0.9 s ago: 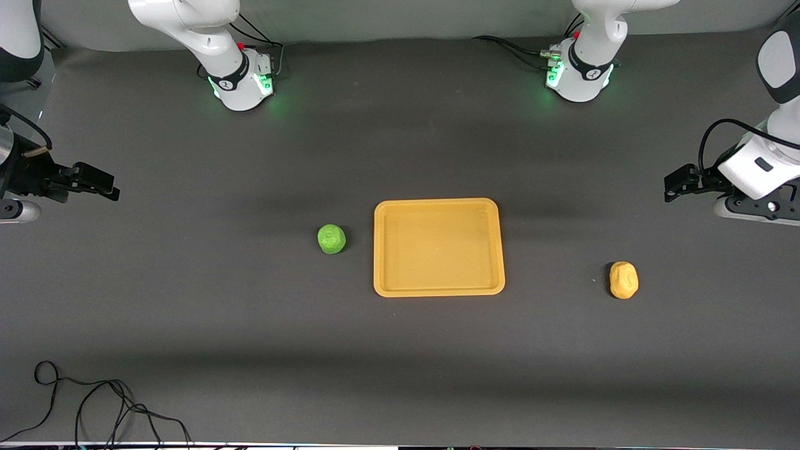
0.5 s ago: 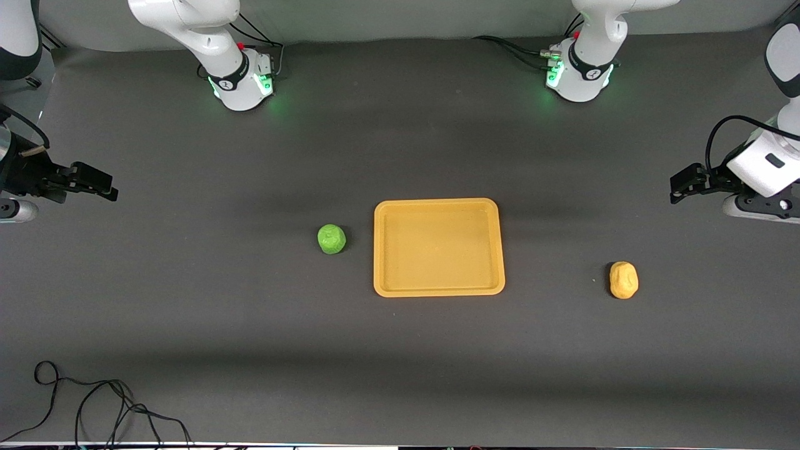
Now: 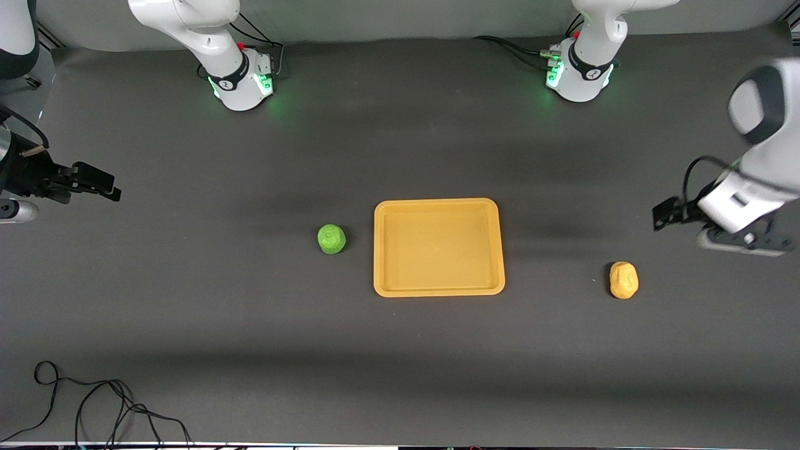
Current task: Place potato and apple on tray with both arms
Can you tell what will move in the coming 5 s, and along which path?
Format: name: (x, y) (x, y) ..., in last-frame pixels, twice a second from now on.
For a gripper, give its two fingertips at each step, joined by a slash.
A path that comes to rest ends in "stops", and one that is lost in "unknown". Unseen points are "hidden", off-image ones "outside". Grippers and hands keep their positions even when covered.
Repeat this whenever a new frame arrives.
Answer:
green apple: (331, 239) (331, 239) (331, 239) (331, 239) (331, 239) (331, 239) (331, 239) (331, 239) (324, 239) (317, 234) (308, 211)
yellow potato: (624, 280) (624, 280) (624, 280) (621, 282) (576, 271) hidden hidden hidden hidden (484, 244) (484, 244)
robot's left gripper: (658, 226)/(704, 231) (627, 263)/(665, 267) (613, 273)/(646, 276) (612, 279)/(631, 280) (561, 268)/(581, 266) (492, 242)/(512, 242) (474, 243)/(494, 242) (470, 245)/(503, 242) (549, 260)/(589, 257) (634, 229)/(679, 232) (688, 198)/(737, 204)
robot's right gripper: (72, 199)/(118, 197) (74, 200)/(120, 198) (125, 199)/(171, 197) (235, 182)/(278, 185) (258, 180)/(298, 183) (280, 210)/(316, 212) (300, 235)/(333, 236) (312, 243)/(343, 244) (320, 245)/(341, 245) (298, 235)/(324, 236) (297, 212)/(327, 213)

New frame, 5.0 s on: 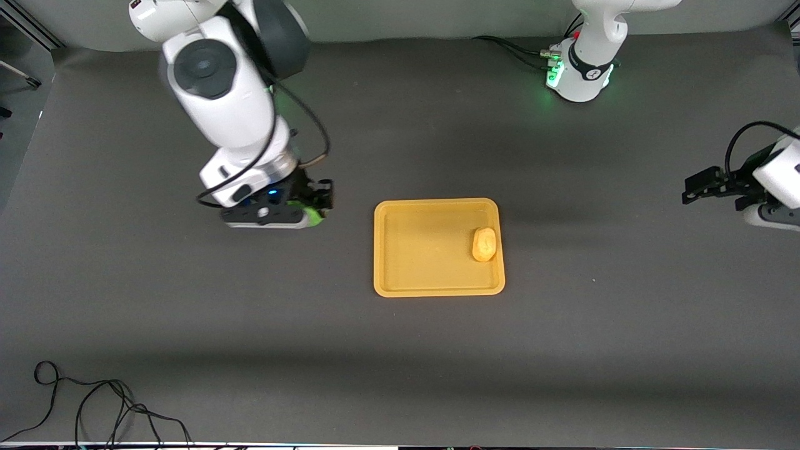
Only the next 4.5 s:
green apple: (308, 211) hidden hidden (429, 246) stops
robot's left gripper: (686, 200)/(736, 206) (697, 193)/(750, 199) (697, 194)/(751, 199) (696, 194)/(749, 200) (694, 195)/(747, 201) (694, 196)/(746, 201) (694, 196)/(747, 202) (693, 196)/(745, 202) stops
robot's right gripper: (293, 213)/(323, 214) (387, 202)/(415, 203) (419, 235)/(443, 236) (418, 249)/(440, 249) (416, 252)/(447, 252) (396, 218)/(438, 221) (273, 212)/(322, 215) (140, 199)/(188, 201) (60, 206)/(109, 205) (62, 199)/(110, 197)

